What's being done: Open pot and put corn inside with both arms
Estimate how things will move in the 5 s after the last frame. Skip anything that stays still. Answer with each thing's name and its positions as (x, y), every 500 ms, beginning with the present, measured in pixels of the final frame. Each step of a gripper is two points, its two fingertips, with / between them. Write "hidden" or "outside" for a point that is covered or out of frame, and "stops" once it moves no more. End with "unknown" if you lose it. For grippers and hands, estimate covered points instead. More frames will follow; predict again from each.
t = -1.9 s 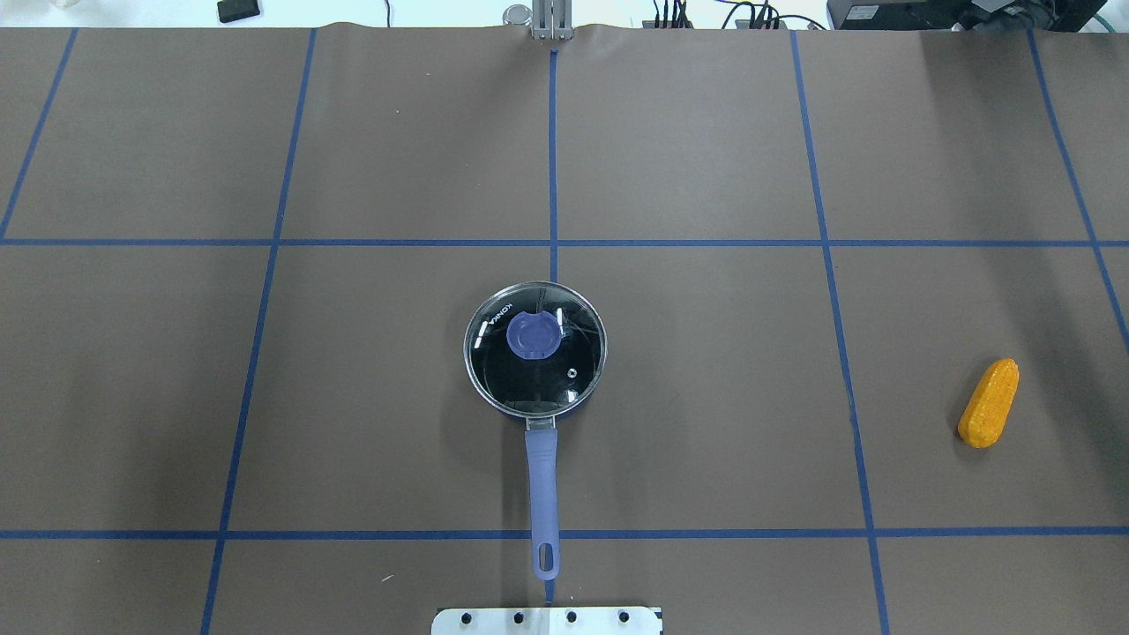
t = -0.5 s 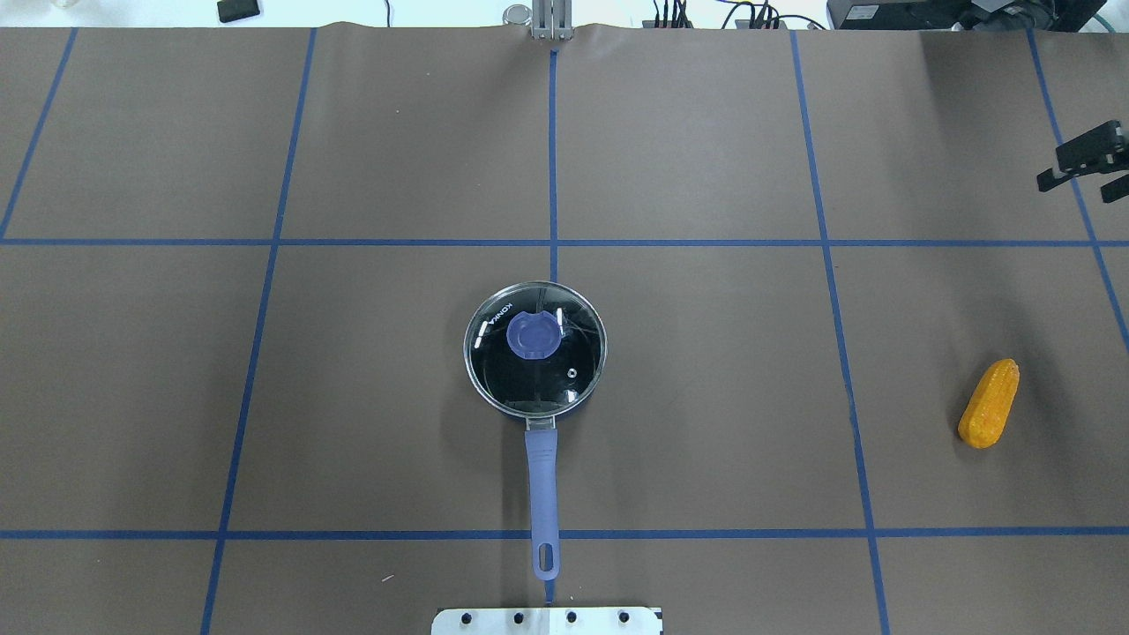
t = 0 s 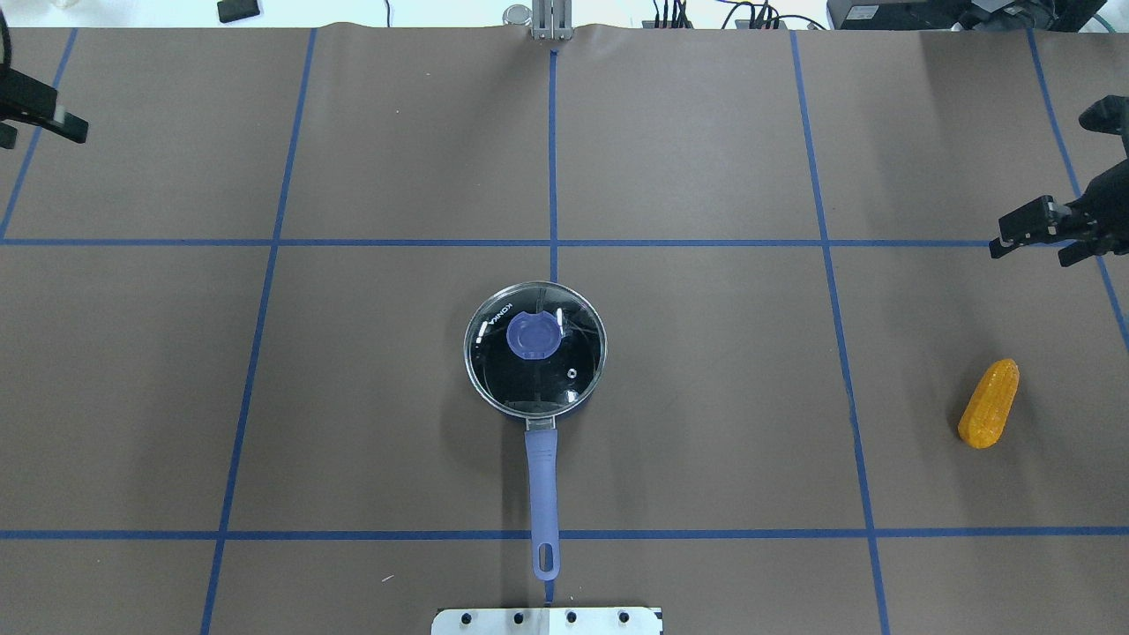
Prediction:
robot's left gripper: (19, 139)/(86, 134) (146, 141)/(225, 130) (310, 187)/(392, 178) (411, 201)/(493, 190) (448, 224)/(530, 214) (466, 257)/(547, 250) (477, 293)/(554, 290) (479, 303)/(555, 302) (485, 303)/(559, 302) (491, 316)/(564, 316) (497, 327)/(566, 328)
robot's right gripper: (995, 253)/(1059, 261) (1026, 296)/(1095, 310) (1049, 316)/(1120, 337) (1031, 327)/(1101, 352) (979, 340)/(1044, 367) (977, 361)/(1040, 388) (969, 370)/(1033, 396) (965, 372)/(1028, 397) (971, 378)/(1015, 395) (975, 380)/(1002, 391) (972, 379)/(997, 389)

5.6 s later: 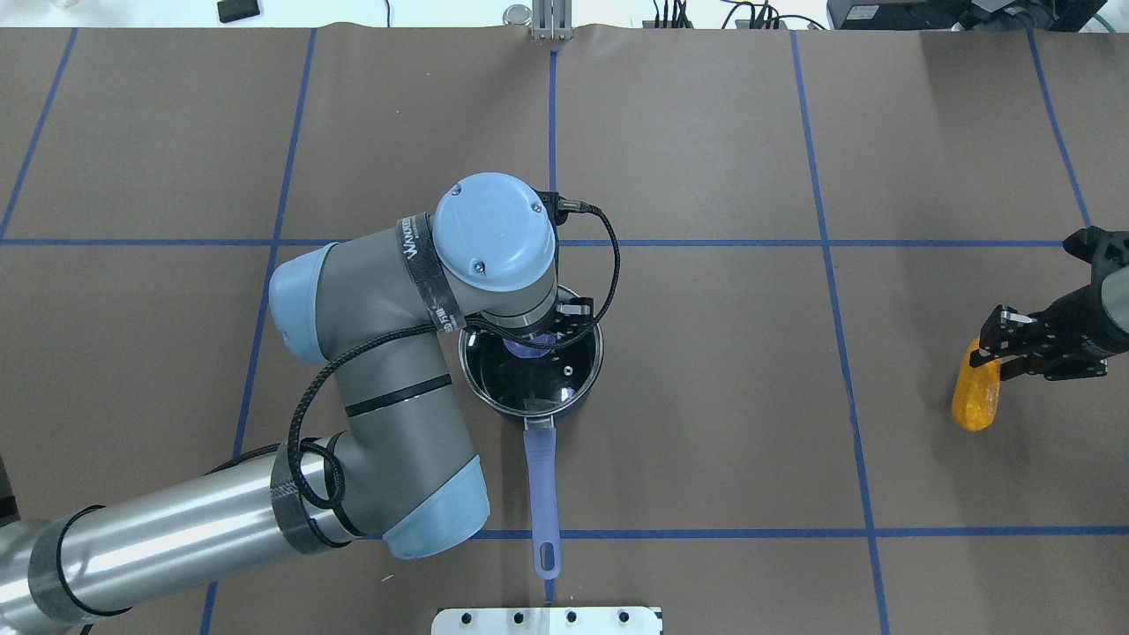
glass lid with blue knob: (529, 347) (523, 335) (416, 288) (289, 258) (170, 274) (118, 296) (93, 317) (90, 322) (96, 326) stops
yellow corn cob: (977, 385) (950, 359) (898, 322) (797, 293) (694, 293) (610, 315) (570, 340) (560, 349) (550, 359) (542, 362) (536, 360)
robot's left gripper: (502, 328)/(557, 330) (500, 315)/(554, 318) (383, 256)/(438, 265) (258, 229)/(308, 243) (139, 248)/(184, 265) (83, 273)/(124, 290) (58, 294)/(98, 311) (53, 299)/(94, 316) (43, 294)/(98, 318) (42, 296)/(98, 321) (35, 297)/(89, 321)
robot's right gripper: (973, 361)/(998, 373) (948, 336)/(972, 347) (894, 293)/(919, 307) (795, 265)/(820, 280) (693, 261)/(720, 277) (612, 282)/(639, 297) (575, 305)/(602, 319) (561, 312)/(589, 326) (552, 326)/(579, 340) (545, 328)/(571, 341) (522, 307)/(580, 336)

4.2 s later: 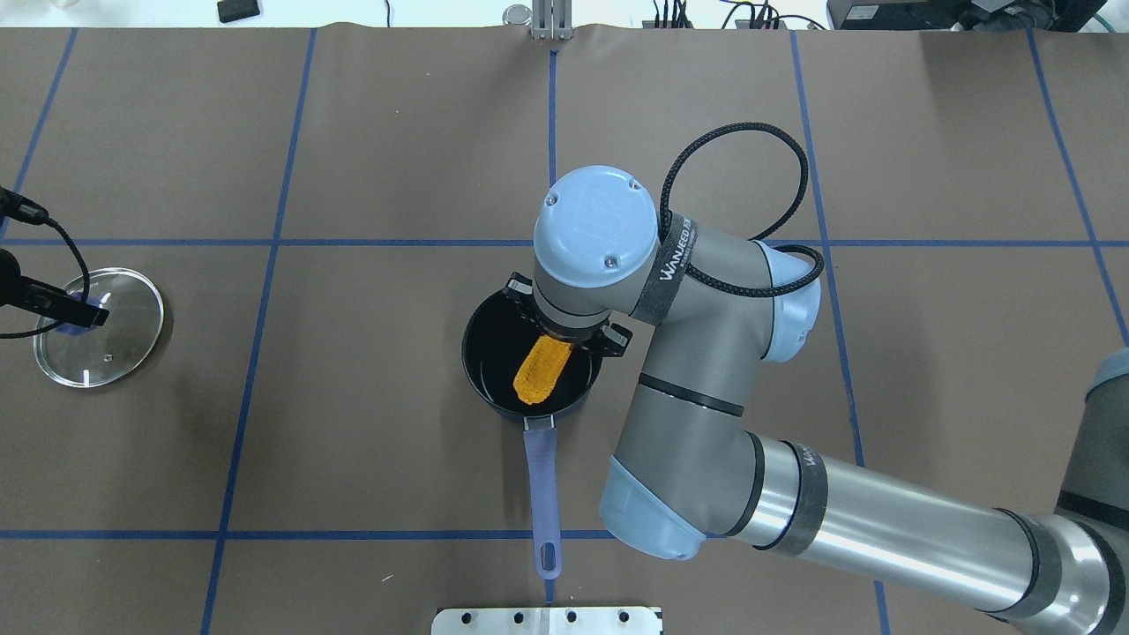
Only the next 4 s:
robot's left gripper: (43, 293)/(100, 317) (40, 299)/(95, 323) (30, 296)/(84, 319) outside/(52, 298) outside outside outside outside outside
robot's right gripper: (548, 329)/(574, 342) (541, 325)/(570, 339) (534, 262)/(600, 294) (692, 142)/(761, 156) (865, 108)/(934, 110) (1028, 120)/(1094, 121) outside outside outside

